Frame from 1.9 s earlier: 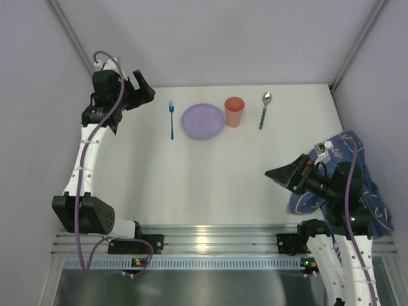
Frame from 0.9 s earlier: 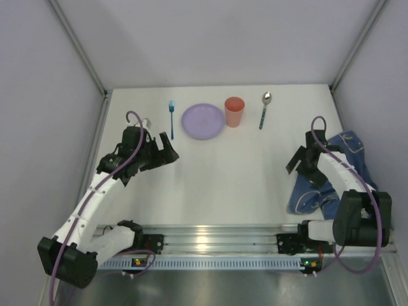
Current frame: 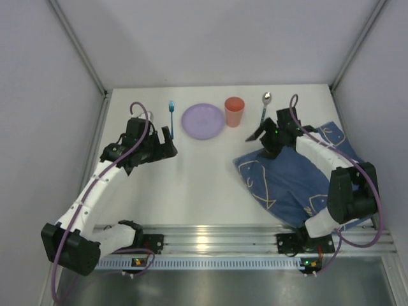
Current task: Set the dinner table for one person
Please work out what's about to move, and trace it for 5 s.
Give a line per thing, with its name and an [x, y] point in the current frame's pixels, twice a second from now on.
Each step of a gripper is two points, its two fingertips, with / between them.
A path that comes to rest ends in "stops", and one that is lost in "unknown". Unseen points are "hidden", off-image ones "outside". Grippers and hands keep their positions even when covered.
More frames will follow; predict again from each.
blue cloth placemat: [306, 177] [306, 177] [306, 177] [300, 177] [271, 177] [247, 177] [243, 177] [242, 175] [232, 181] [229, 183] [229, 183]
robot's left gripper: [155, 157]/[176, 152] [214, 178]/[235, 182] [250, 182]/[269, 185] [259, 179]/[259, 179] [203, 172]/[203, 172] [182, 168]/[204, 174] [184, 202]/[202, 205] [193, 199]/[193, 199] [158, 195]/[175, 191] [150, 153]/[172, 146] [175, 123]/[189, 116]
robot's right gripper: [247, 142]/[258, 154] [262, 122]/[274, 138] [280, 147]/[295, 162] [279, 156]/[295, 170] [277, 156]/[293, 171] [276, 157]/[291, 172] [275, 161]/[290, 177] [275, 162]/[290, 177] [274, 164]/[289, 178] [276, 158]/[294, 171] [275, 137]/[293, 149]

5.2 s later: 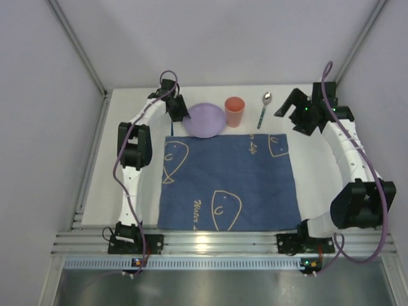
purple plate: [204, 120] [207, 114] [210, 141] [213, 179] stops
salmon pink cup: [234, 112] [239, 112] [240, 112] [241, 111] [247, 110] [263, 129] [265, 142] stops
blue fork: [171, 117] [171, 117] [171, 117] [171, 117] [171, 117] hidden [171, 117] [171, 117] [173, 117] [168, 121] [169, 140]
robot's left gripper: [184, 120]/[190, 117] [187, 118]/[187, 118] [188, 144]/[189, 144] [193, 166]/[210, 170] [185, 159]/[204, 163] [173, 142]/[192, 139] [167, 125]/[186, 123] [167, 117]/[179, 116] [174, 115]/[174, 115] [168, 116]/[168, 116] [164, 149]/[164, 149]
robot's right gripper: [276, 115]/[294, 128] [253, 96]/[269, 107] [241, 101]/[258, 110] [248, 113]/[254, 115] [259, 110]/[260, 110] [274, 135]/[274, 136] [266, 142]/[286, 146] [271, 135]/[294, 138] [272, 121]/[294, 125] [260, 116]/[277, 122] [255, 114]/[266, 116]

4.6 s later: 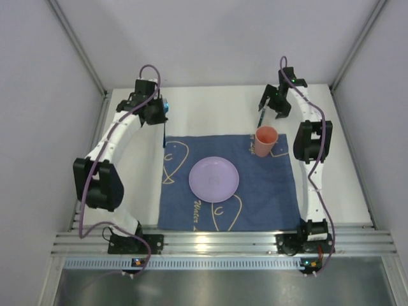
blue fork: [165, 122] [171, 146] [177, 170] [178, 181] stops
green-handled spoon: [264, 110] [265, 110] [266, 110] [286, 104] [287, 104] [256, 140] [250, 174] [250, 180] [245, 184] stops
robot's left gripper: [165, 121]/[165, 121] [165, 152]/[165, 152] [176, 171]/[176, 171] [170, 181]/[189, 180] [166, 140]/[188, 137] [162, 129]/[183, 126] [162, 129]/[183, 126] [160, 135]/[181, 132] [162, 135]/[182, 132] [160, 133]/[181, 130] [132, 147]/[151, 141]
robot's right gripper: [259, 111]/[275, 118] [257, 116]/[261, 116] [265, 115]/[266, 115] [288, 110]/[289, 110] [302, 98]/[302, 98] [260, 150]/[260, 150] [253, 183]/[253, 183] [251, 186]/[252, 186] [239, 184]/[251, 183] [220, 140]/[242, 135] [235, 147]/[257, 139]

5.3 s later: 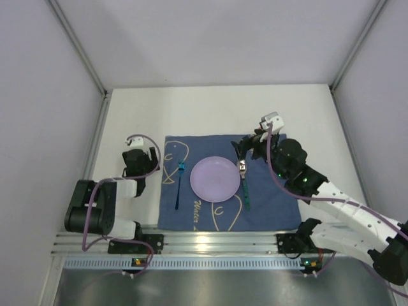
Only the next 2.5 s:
robot's left gripper: [138, 162]/[155, 159] [138, 146]/[156, 145] [134, 149]/[154, 148] stops
robot's right gripper: [233, 140]/[255, 130] [235, 142]/[257, 131] [232, 147]/[253, 136] [239, 138]/[262, 133] [246, 125]/[271, 124] [233, 154]/[254, 147]

